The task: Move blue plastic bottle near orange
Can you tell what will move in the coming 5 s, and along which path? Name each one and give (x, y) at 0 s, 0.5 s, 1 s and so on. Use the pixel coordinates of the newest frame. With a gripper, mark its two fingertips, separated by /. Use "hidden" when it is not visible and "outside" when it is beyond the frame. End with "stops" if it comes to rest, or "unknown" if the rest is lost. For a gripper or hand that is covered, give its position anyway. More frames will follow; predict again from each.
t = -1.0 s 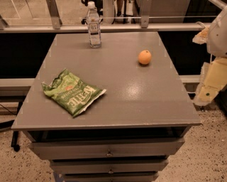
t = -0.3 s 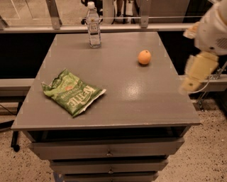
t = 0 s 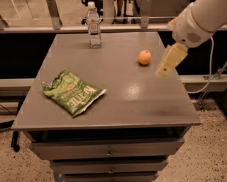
clear plastic bottle with white cap: (94, 26) (94, 26) (94, 26) (94, 26) (94, 26) (94, 26) (94, 26) (94, 26) (94, 26) (97, 24) (105, 17)
robot gripper: (159, 76)/(159, 69) (141, 64)/(142, 58) (134, 60)/(135, 54) (129, 59)/(130, 54) (114, 52)/(115, 47) (99, 39)/(101, 35) (87, 30)/(90, 25) (85, 25)/(89, 20) (84, 20)/(87, 15) (87, 17)/(90, 14) (94, 10)/(96, 7)

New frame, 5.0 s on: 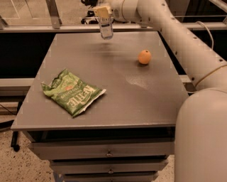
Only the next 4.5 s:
clear plastic bottle with white cap: (105, 17) (124, 18) (143, 18) (152, 22) (154, 26) (155, 32) (155, 35) stops
robot gripper: (94, 10)/(96, 7) (114, 11)/(117, 7) (134, 11)/(137, 8) (143, 15)/(146, 11) (146, 19)/(148, 15) (146, 24)/(148, 20) (147, 28)/(149, 23) (143, 34)/(150, 24) (143, 40)/(149, 30) (159, 43)/(162, 38)

